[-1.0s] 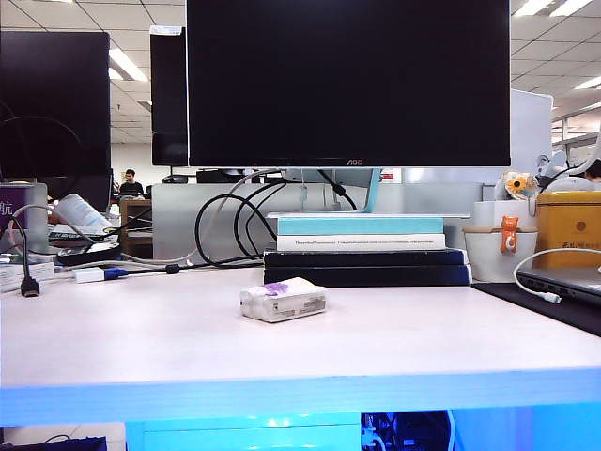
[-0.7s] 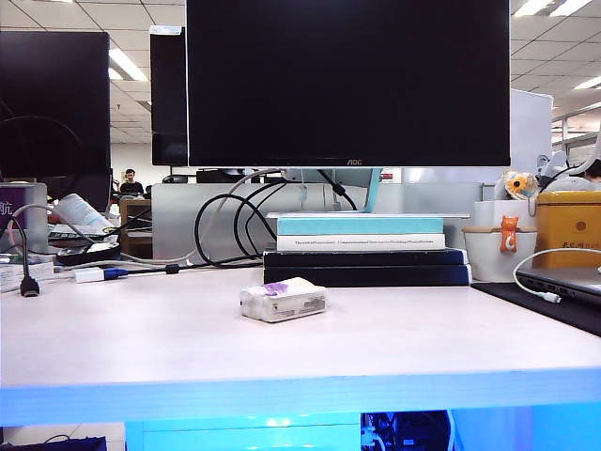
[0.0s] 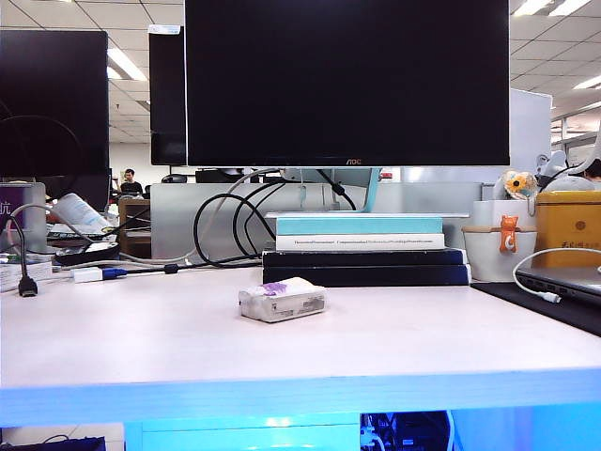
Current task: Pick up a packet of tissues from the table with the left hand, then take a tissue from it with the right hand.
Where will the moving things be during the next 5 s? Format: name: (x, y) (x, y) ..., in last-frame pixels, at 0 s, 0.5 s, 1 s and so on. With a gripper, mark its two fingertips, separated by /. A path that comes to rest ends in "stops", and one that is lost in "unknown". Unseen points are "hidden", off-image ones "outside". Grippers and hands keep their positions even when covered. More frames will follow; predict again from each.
white and purple tissue packet: (283, 300) (283, 300) (283, 300) (283, 300) (283, 300) (283, 300) (283, 300) (291, 294) (316, 278) (351, 224) (378, 177)
robot's left gripper: outside (129, 120)/(130, 119) (159, 174)/(161, 174) (190, 205)/(218, 198) (230, 242)/(272, 237) (258, 267)/(306, 268) (262, 304)/(311, 307) (263, 312)/(312, 315) (290, 309)/(312, 309) (329, 243)/(339, 236) (349, 210)/(348, 191)
robot's right gripper: outside outside (560, 127)/(562, 129) (513, 177)/(515, 179) (482, 189)/(484, 191) (483, 193)/(485, 194) (483, 193)/(485, 195) (484, 194)/(486, 196) (483, 196)/(485, 198) (449, 137)/(450, 141) (444, 36)/(442, 76)

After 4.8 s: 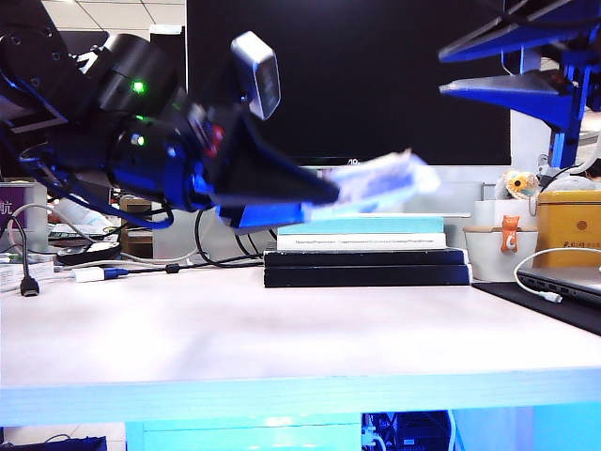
white and purple tissue packet: (369, 187) (393, 158) (420, 139) (362, 185) (291, 225) (258, 246) (241, 274) (239, 302) stops
folded tissue: hidden hidden (430, 119) (444, 152) (446, 210) (442, 264) (448, 297) (460, 306) stops
robot's left gripper: (342, 217)/(343, 201) (380, 178)/(378, 156) (382, 173)/(385, 154) (347, 187)/(352, 172) (276, 229)/(292, 227) (226, 271)/(245, 268) (215, 271)/(264, 255) (191, 193)/(242, 179) (15, 113)/(59, 106) outside outside
robot's right gripper: (444, 39)/(442, 77) (438, 75)/(438, 113) (439, 72)/(437, 110) (461, 119)/(461, 124) (446, 195)/(447, 197) (435, 245)/(437, 247) (421, 229)/(456, 276) (436, 199)/(477, 245) (527, 32)/(547, 43) outside outside

